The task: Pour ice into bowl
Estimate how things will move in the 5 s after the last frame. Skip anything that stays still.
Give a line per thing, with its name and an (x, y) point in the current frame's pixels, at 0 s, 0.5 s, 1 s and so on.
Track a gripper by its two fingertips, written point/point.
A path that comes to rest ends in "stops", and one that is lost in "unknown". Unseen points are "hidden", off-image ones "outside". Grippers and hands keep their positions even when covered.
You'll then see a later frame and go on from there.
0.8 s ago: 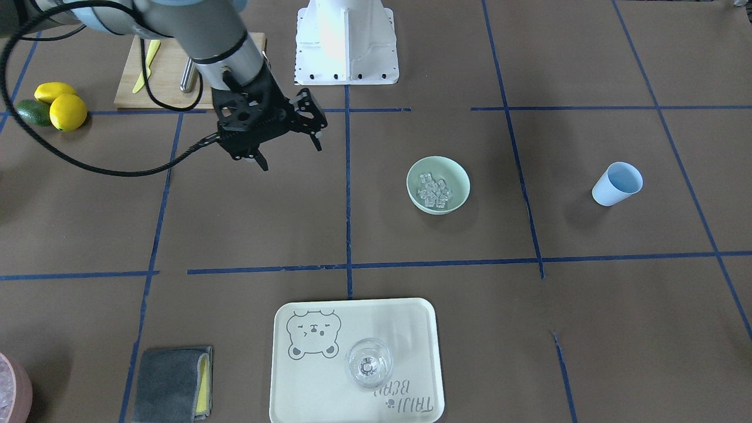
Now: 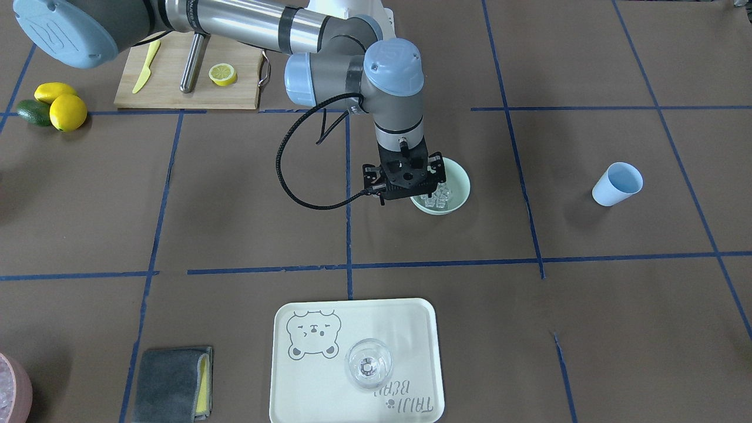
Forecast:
green bowl with ice: (438, 184) (438, 184) (437, 186) (436, 188) (374, 196) (226, 209) (182, 205) (139, 200) (96, 196) stops
robot's right gripper: (428, 199)/(385, 206) (422, 196)/(392, 201) (412, 196)/(407, 196) (411, 196)/(409, 197) (344, 210)/(343, 211) (187, 224)/(185, 225) (89, 202)/(88, 203) (69, 205)/(67, 205) (67, 210)/(64, 212) (39, 211)/(8, 224) outside

